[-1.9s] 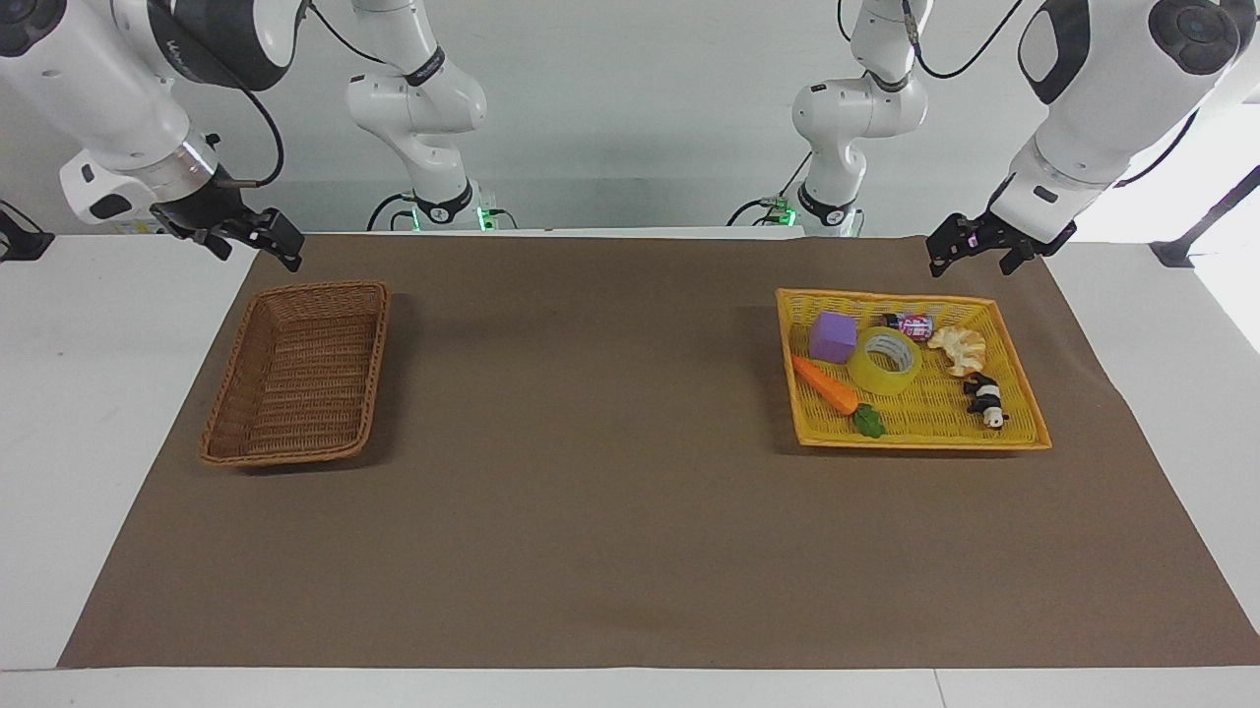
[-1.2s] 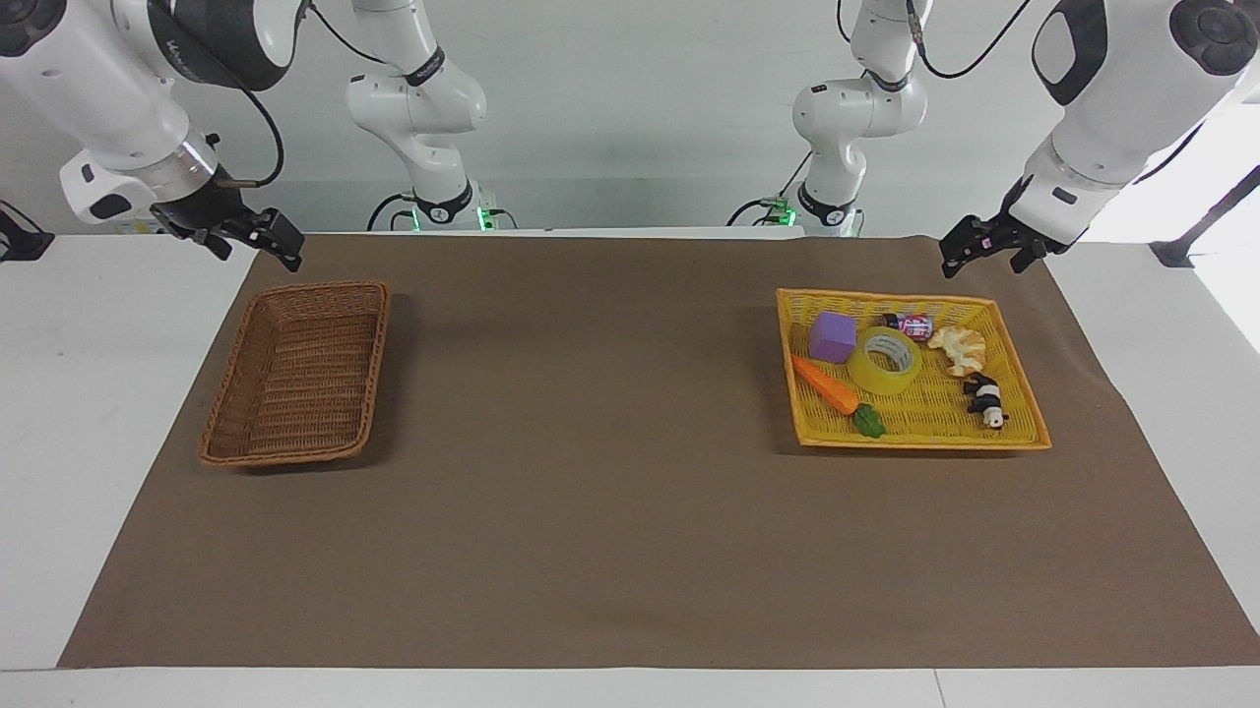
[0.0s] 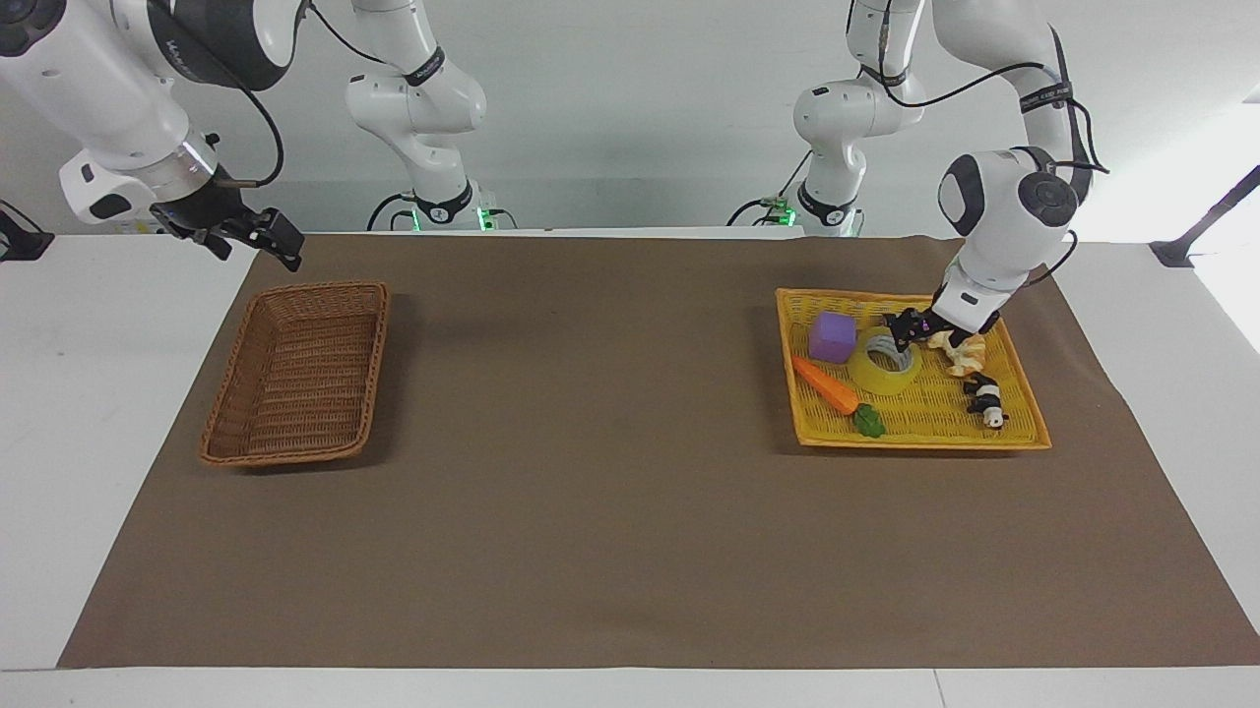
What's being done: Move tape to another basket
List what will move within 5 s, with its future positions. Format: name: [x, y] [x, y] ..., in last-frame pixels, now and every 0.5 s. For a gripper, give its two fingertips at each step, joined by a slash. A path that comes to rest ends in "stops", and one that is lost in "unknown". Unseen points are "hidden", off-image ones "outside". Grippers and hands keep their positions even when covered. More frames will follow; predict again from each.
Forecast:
yellow tape roll: [884, 360] [884, 360] [884, 360] [884, 360] [889, 361] [855, 368] [771, 359] [730, 358] [716, 355] [710, 348] [706, 340]
robot's left gripper: [901, 352]/[951, 347] [896, 364]/[944, 358] [889, 365]/[935, 360] [878, 366]/[921, 362] [894, 372]/[906, 371] [886, 382]/[898, 381] [769, 378]/[780, 379] [735, 380]/[746, 383] [720, 375]/[731, 377] [716, 370]/[727, 373] [713, 362]/[724, 365]
robot's right gripper: [229, 254]/[294, 265] [229, 254]/[294, 265] [229, 254]/[294, 265] [229, 254]/[294, 265] [229, 254]/[294, 265] [229, 254]/[294, 265] [229, 254]/[294, 265] [229, 254]/[294, 265] [267, 261]/[330, 255] [382, 283]/[423, 258] [541, 332]/[576, 293]

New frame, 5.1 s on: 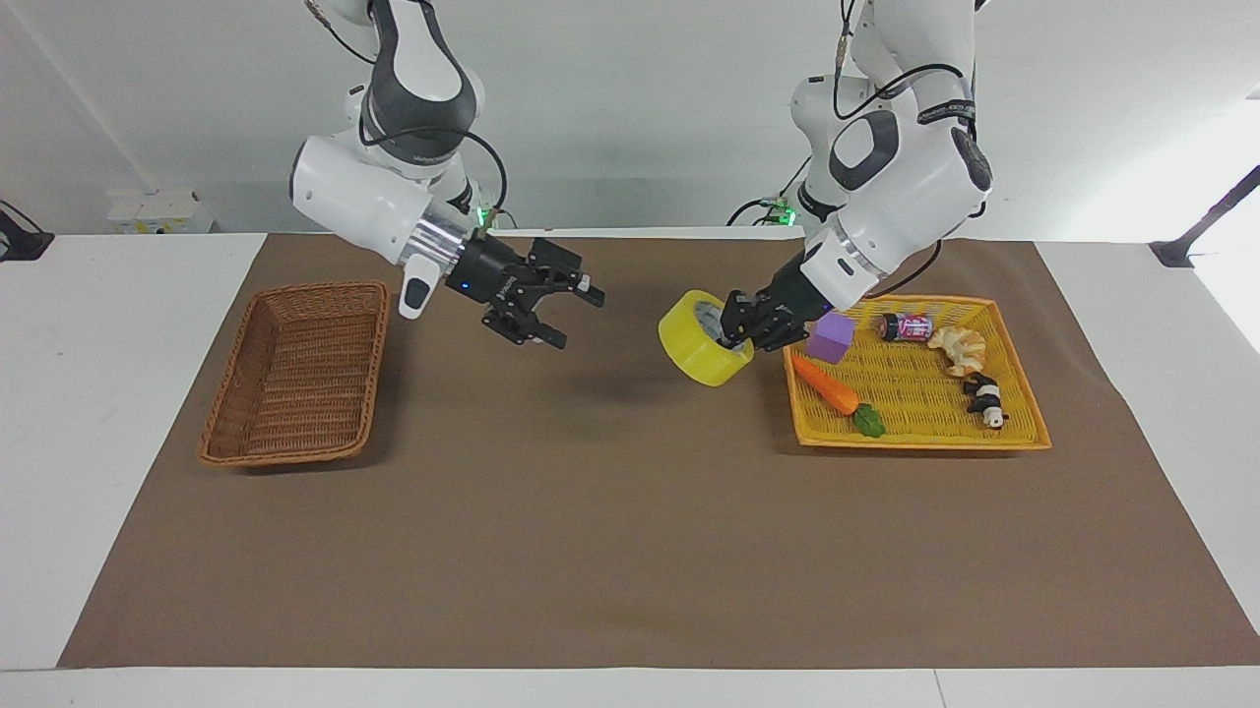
yellow tape roll: [705, 338] [705, 338] [705, 338] [705, 338] [705, 338] [703, 340] [687, 349] [570, 357] [405, 348] [323, 327] [317, 344]
robot's left gripper: [713, 361]/[724, 364] [713, 360]/[723, 363] [712, 359]/[723, 362] [712, 359]/[723, 362] [712, 359]/[723, 362] [712, 358]/[723, 362] [702, 331]/[742, 345] [811, 323]/[861, 329] [945, 319]/[1001, 318] [957, 299]/[1015, 297] [956, 297]/[1015, 296]
robot's right gripper: [566, 340]/[601, 302] [646, 322]/[684, 284] [663, 329]/[704, 295] [665, 334]/[702, 302] [674, 333]/[700, 311] [675, 333]/[700, 311] [667, 341]/[692, 321] [557, 365]/[573, 348] [361, 325]/[369, 307] [307, 322]/[315, 304] [300, 340]/[309, 324]

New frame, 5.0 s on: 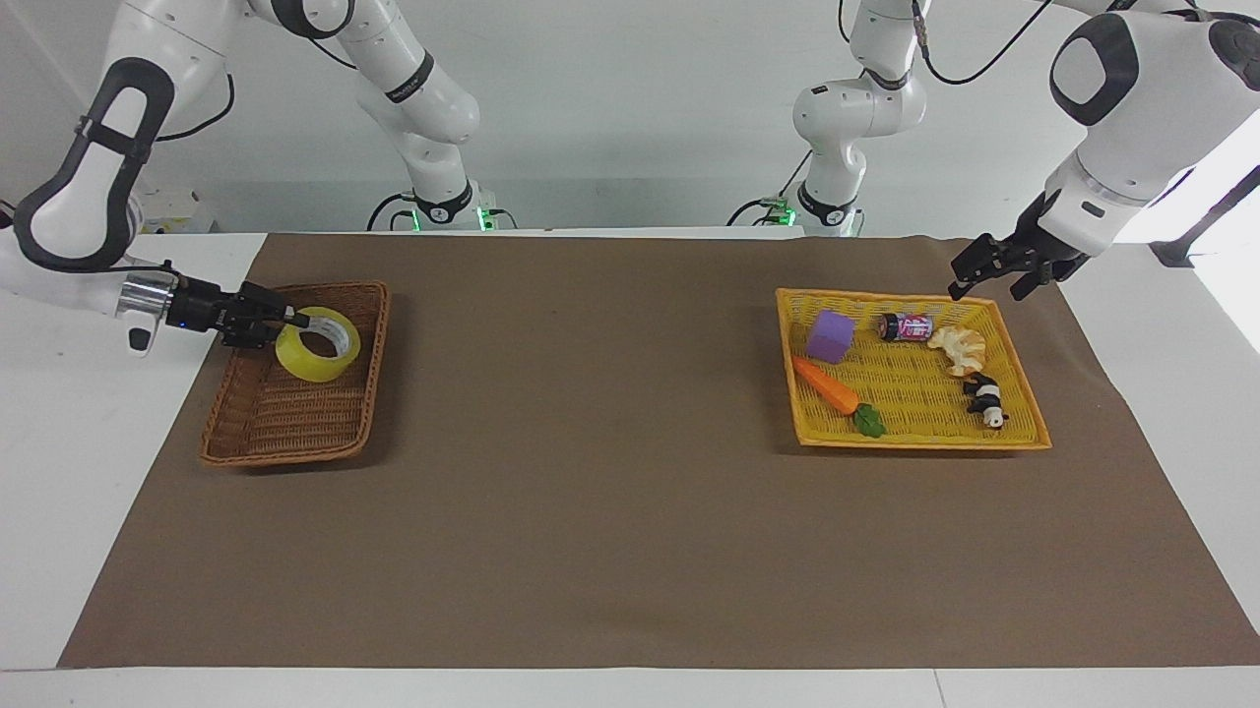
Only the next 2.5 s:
yellow tape roll: [317, 344] [309, 346] [303, 352] [296, 359] stops
robot's left gripper: [956, 297]/[1014, 296] [980, 283]/[1044, 279] [980, 265]/[1044, 260] stops
robot's right gripper: [301, 339]/[310, 323] [293, 342]/[304, 326] [285, 347]/[301, 327] [262, 348]/[284, 321] [229, 336]/[270, 302] [260, 306]/[321, 289]

